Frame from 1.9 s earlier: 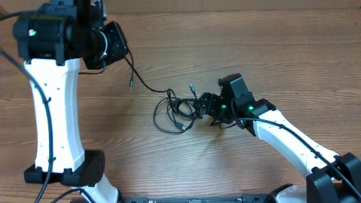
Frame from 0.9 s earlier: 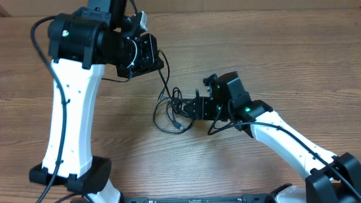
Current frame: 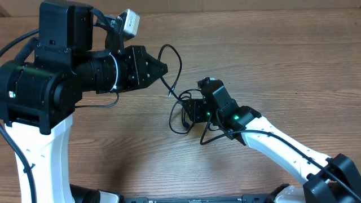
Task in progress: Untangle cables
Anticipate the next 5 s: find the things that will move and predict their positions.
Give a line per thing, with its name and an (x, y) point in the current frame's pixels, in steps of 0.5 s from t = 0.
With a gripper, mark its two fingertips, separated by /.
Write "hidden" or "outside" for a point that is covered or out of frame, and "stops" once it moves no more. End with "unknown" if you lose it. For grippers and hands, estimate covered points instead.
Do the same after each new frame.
long black USB cable: (179, 98) (184, 96) (169, 91) (167, 96) (164, 102) (166, 109) (169, 107) (169, 105) (171, 109) stops
small coiled black cable: (193, 107) (199, 107) (200, 107) (197, 108) (193, 109) stops
robot's left gripper: (165, 68)/(165, 68) (169, 62)/(169, 62) (109, 54)/(109, 54) (73, 66)/(73, 66) (102, 64)/(102, 64) (131, 80)/(131, 80) (149, 75)/(149, 75) (153, 73)/(153, 72) (161, 83)/(161, 83) stops
robot's right gripper: (187, 107)/(198, 107) (196, 106)/(207, 107) (201, 106)/(212, 108) (202, 106)/(216, 109) (192, 105)/(210, 109) (180, 101)/(201, 105) (179, 107)/(199, 108) (167, 110)/(184, 107) (161, 107)/(177, 98) (164, 103)/(178, 94) (163, 103)/(174, 88)

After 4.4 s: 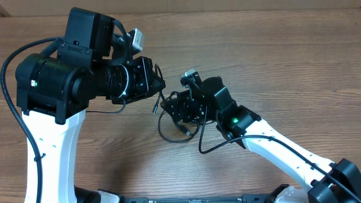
long black USB cable: (173, 111) (173, 110) (173, 110) (174, 107) (184, 96) (183, 86) (183, 87) (185, 86) (187, 87) (190, 85) (192, 84)
small coiled black cable: (191, 110) (191, 110) (191, 110) (191, 110) (193, 112) (175, 105) (173, 109) (175, 108) (177, 111) (182, 111) (188, 111)
robot's left gripper: (164, 85)/(164, 85) (163, 84)/(163, 84) (163, 82)/(163, 82) (160, 81)/(164, 79) (131, 84)/(164, 71) (133, 84)/(166, 75) (146, 80)/(174, 76) (152, 79)/(178, 78) stops
robot's right gripper: (163, 104)/(177, 95) (163, 103)/(175, 90) (163, 98)/(166, 93) (167, 93)/(167, 93) (180, 75)/(180, 75) (189, 62)/(189, 62) (190, 56)/(190, 56) (193, 52)/(193, 52) (203, 46)/(203, 46) (205, 44)/(205, 44) (206, 43)/(206, 43)

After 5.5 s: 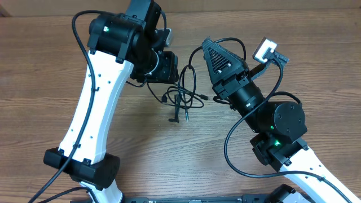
long black USB cable: (192, 84) (192, 83) (191, 83) (186, 80) (175, 73) (178, 74) (191, 79) (199, 80) (201, 77) (202, 77) (203, 75)
small coiled black cable: (177, 108) (179, 107) (181, 106) (172, 102) (152, 95) (149, 95) (160, 101) (168, 103) (170, 102) (173, 102) (174, 102)
robot's left gripper: (162, 79)/(178, 79) (166, 80)/(183, 81) (165, 79)/(183, 80) (156, 77)/(173, 78) (130, 75)/(148, 72) (119, 74)/(137, 69) (124, 75)/(143, 70) (148, 75)/(166, 73) (157, 84)/(174, 83) (165, 86)/(181, 86) (171, 83)/(187, 84)
robot's right gripper: (207, 42)/(207, 42) (206, 44)/(206, 44) (205, 44)/(205, 44) (203, 45)/(203, 45) (207, 46)/(207, 46) (221, 44)/(221, 44) (214, 44)/(214, 44) (221, 39)/(221, 39) (227, 33)/(227, 33) (227, 34)/(227, 34) (232, 31)/(232, 31)

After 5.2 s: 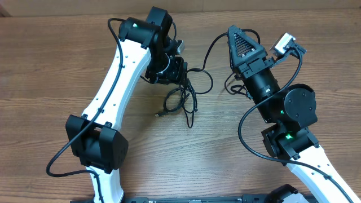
long black USB cable: (204, 75) (203, 72) (202, 73) (202, 70) (201, 75) (202, 89) (196, 99) (201, 95) (205, 101) (188, 100) (199, 91)
small coiled black cable: (174, 101) (174, 100) (174, 100) (175, 99) (174, 102) (174, 109) (177, 108) (181, 106) (183, 105) (183, 104) (183, 100)
robot's left gripper: (169, 83)/(186, 83) (162, 80)/(179, 80) (165, 79)/(182, 78) (164, 75)/(181, 73) (152, 72)/(170, 68) (142, 72)/(160, 68) (147, 74)/(166, 70) (150, 75)/(169, 72) (149, 76)/(169, 73) (149, 76)/(169, 73) (153, 77)/(174, 75)
robot's right gripper: (232, 31)/(232, 31) (232, 30)/(232, 30) (229, 32)/(229, 32) (228, 33)/(228, 33) (227, 33)/(227, 33) (219, 41)/(219, 41) (209, 46)/(209, 46) (207, 45)/(207, 45) (206, 55)/(206, 55) (197, 66)/(197, 66) (195, 62)/(195, 62)

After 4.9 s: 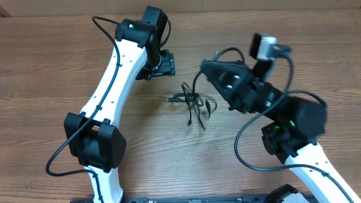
long black USB cable: (202, 90) (190, 93) (190, 90) (190, 87) (192, 84) (190, 81) (179, 75) (186, 65) (198, 65) (199, 72) (199, 90)
small coiled black cable: (183, 98) (186, 106) (187, 106) (189, 105) (190, 105) (188, 104) (176, 99) (155, 94) (150, 93) stops
robot's left gripper: (150, 77)/(171, 74) (167, 81)/(186, 82) (160, 85)/(179, 83) (155, 88)/(175, 84) (163, 87)/(182, 86) (155, 91)/(173, 90) (131, 88)/(149, 86) (124, 89)/(143, 85) (124, 89)/(143, 86) (123, 90)/(150, 85) (152, 89)/(178, 85)
robot's right gripper: (201, 62)/(201, 62) (203, 47)/(203, 47) (214, 42)/(214, 42) (224, 37)/(224, 37) (225, 33)/(225, 33) (222, 33)/(222, 33) (223, 33)/(223, 33) (255, 26)/(255, 26) (284, 25)/(284, 25) (279, 33)/(279, 33) (269, 61)/(269, 61)

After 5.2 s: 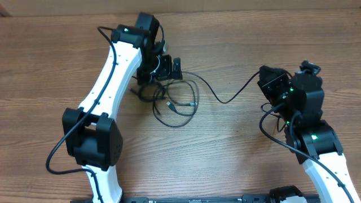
robot's left gripper: (156, 82)/(182, 77) (149, 78)/(177, 73) (143, 89)/(169, 83) (153, 89)/(175, 84) (156, 88)/(179, 86) (159, 78)/(184, 82) (166, 73)/(179, 76) (174, 75)/(179, 76) (177, 76)/(178, 76) (188, 84)/(202, 80) (196, 87)/(206, 72)
robot's right gripper: (262, 70)/(262, 70) (255, 66)/(255, 66) (253, 53)/(253, 53) (243, 59)/(243, 59) (231, 65)/(231, 65) (226, 76)/(226, 76) (223, 85)/(223, 85) (222, 88)/(222, 88) (221, 93)/(221, 93) stops

